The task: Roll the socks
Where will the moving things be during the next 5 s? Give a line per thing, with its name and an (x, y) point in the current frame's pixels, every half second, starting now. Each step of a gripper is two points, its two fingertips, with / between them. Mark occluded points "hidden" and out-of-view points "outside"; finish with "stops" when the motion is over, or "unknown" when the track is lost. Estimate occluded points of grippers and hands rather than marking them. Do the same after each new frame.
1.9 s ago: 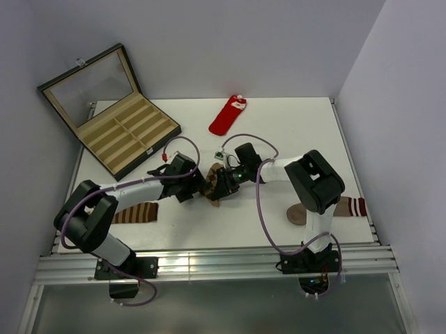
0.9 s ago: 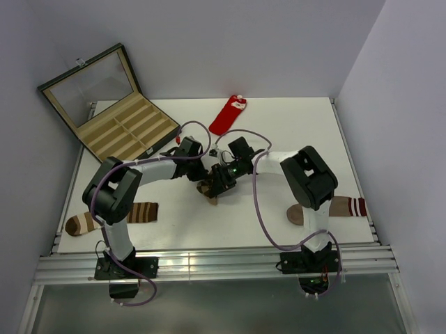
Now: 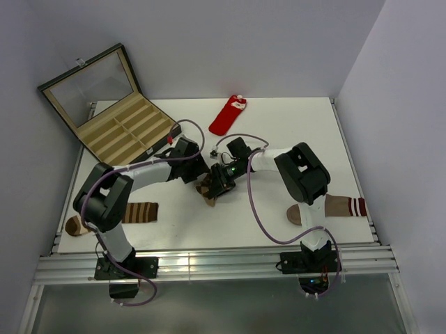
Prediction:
brown argyle sock: (211, 185) (212, 184) (214, 184) (216, 182) (217, 180) (217, 178) (217, 178) (217, 177) (217, 178) (212, 181) (210, 183)
robot's left gripper: (197, 177)/(208, 170) (187, 189)/(199, 177) (195, 191)/(202, 184) (200, 185)/(205, 181) (203, 182)/(208, 180) (203, 182)/(208, 180) (203, 182)/(208, 179) (203, 181)/(207, 179) (195, 184)/(211, 175) (186, 189)/(201, 177) (186, 191)/(200, 180)
robot's right gripper: (209, 198)/(212, 198) (209, 197)/(212, 197) (209, 197)/(211, 197) (211, 193)/(214, 193) (211, 186)/(218, 180) (205, 191)/(212, 184) (206, 193)/(212, 185) (208, 189)/(208, 188) (210, 187)/(210, 187) (207, 191)/(208, 190) (207, 194)/(208, 194)

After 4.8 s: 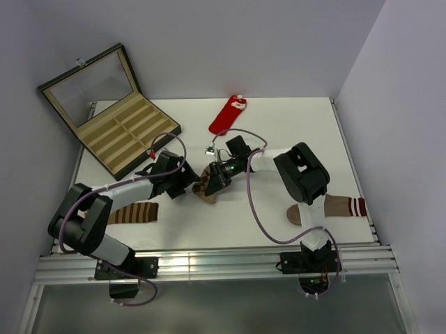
brown argyle sock: (210, 184) (210, 183) (212, 183) hidden (212, 181) (211, 180) (208, 183) (203, 189) (198, 194) stops
robot's left gripper: (185, 190)/(199, 179) (190, 194)/(203, 183) (197, 190)/(201, 186) (200, 186)/(205, 183) (200, 186)/(205, 182) (200, 186)/(205, 182) (195, 185)/(204, 180) (178, 195)/(191, 184) (173, 202)/(186, 187) (179, 202)/(190, 188) (184, 202)/(193, 189)
robot's right gripper: (206, 195)/(207, 195) (208, 194)/(208, 194) (208, 193)/(208, 193) (212, 190)/(219, 185) (204, 195)/(212, 186) (204, 195)/(211, 186) (204, 193)/(209, 186) (199, 201)/(202, 197) (196, 206)/(199, 204) stops

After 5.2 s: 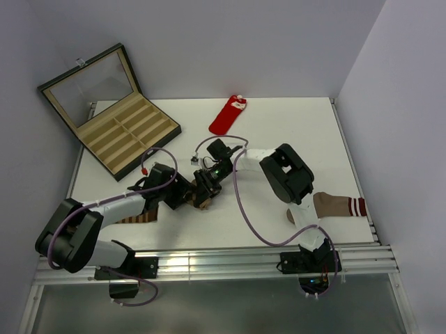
robot's left gripper: (186, 200)/(196, 188) (190, 196)/(200, 184) (191, 195)/(202, 183) (188, 196)/(200, 182) (185, 192)/(195, 181) (195, 185)/(201, 179) (196, 186)/(204, 179) (177, 185)/(191, 171) (178, 200)/(190, 185) (181, 199)/(190, 185) (181, 195)/(189, 184)
robot's right gripper: (196, 205)/(200, 205) (198, 201)/(202, 199) (197, 200)/(201, 198) (197, 199)/(201, 197) (198, 198)/(201, 195) (200, 195)/(204, 191) (198, 199)/(202, 195) (201, 198)/(204, 194) (200, 197)/(204, 192) (197, 199)/(201, 194) (192, 202)/(196, 196)

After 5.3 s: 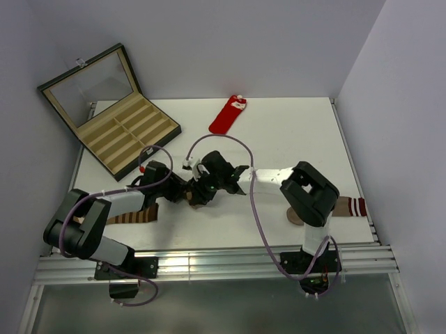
brown argyle sock: (197, 194) (197, 194) (194, 194) (194, 192) (194, 190) (194, 189) (194, 187) (194, 185) (195, 187) stops
robot's left gripper: (188, 192)/(192, 185) (191, 186)/(194, 179) (179, 183)/(187, 169) (178, 198)/(189, 183) (178, 198)/(189, 183) (178, 197)/(189, 183) (178, 196)/(188, 181) (178, 193)/(188, 178) (185, 185)/(194, 170) (185, 185)/(194, 170) (178, 188)/(186, 173)
robot's right gripper: (192, 203)/(195, 198) (191, 202)/(194, 200) (190, 200)/(194, 198) (190, 199)/(194, 196) (191, 198)/(195, 194) (192, 197)/(196, 193) (193, 194)/(197, 190) (194, 191)/(198, 188) (194, 195)/(198, 190) stops

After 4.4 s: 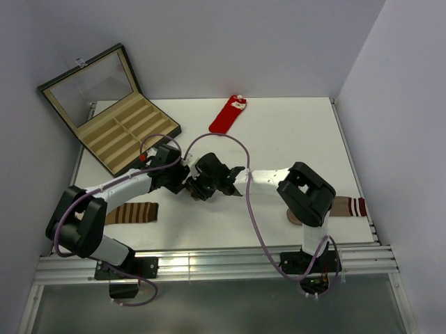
brown argyle sock: (196, 189) (194, 190) (195, 192) (195, 195) (195, 196) (195, 197) (196, 199) (195, 200) (194, 202) (192, 203) (190, 204)
robot's left gripper: (185, 185)/(195, 170) (178, 189)/(186, 173) (184, 187)/(193, 176) (191, 183)/(195, 179) (190, 183)/(199, 175) (181, 186)/(194, 178) (186, 187)/(191, 185) (193, 185)/(193, 185) (195, 184)/(195, 184) (196, 184)/(196, 184) (180, 171)/(189, 162)
robot's right gripper: (195, 195)/(199, 190) (196, 196)/(199, 191) (197, 196)/(200, 190) (195, 202)/(198, 196) (194, 204)/(196, 197) (196, 207)/(198, 200) (197, 207)/(198, 200) (198, 208)/(199, 201) (198, 213)/(198, 206) (193, 213)/(193, 207) (191, 215)/(191, 210)

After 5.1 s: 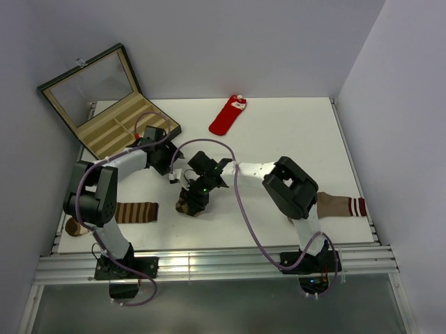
brown argyle sock: (190, 204) (190, 205) (190, 207) (191, 203) (197, 186) (198, 182) (198, 182) (198, 181) hidden hidden hidden
robot's left gripper: (173, 169)/(183, 157) (152, 160)/(162, 144) (166, 187)/(174, 171) (165, 196)/(175, 180) (176, 200)/(187, 186) (182, 189)/(192, 175) (186, 185)/(194, 174) (190, 182)/(193, 177) (188, 182)/(192, 177) stops
robot's right gripper: (191, 215)/(191, 210) (190, 213)/(191, 209) (189, 216)/(192, 214) (188, 213)/(192, 212) (193, 189)/(197, 189) (193, 187)/(196, 187) (193, 187)/(196, 187) (195, 186)/(202, 184) (194, 184)/(202, 177) (192, 191)/(200, 182) (193, 186)/(197, 180)

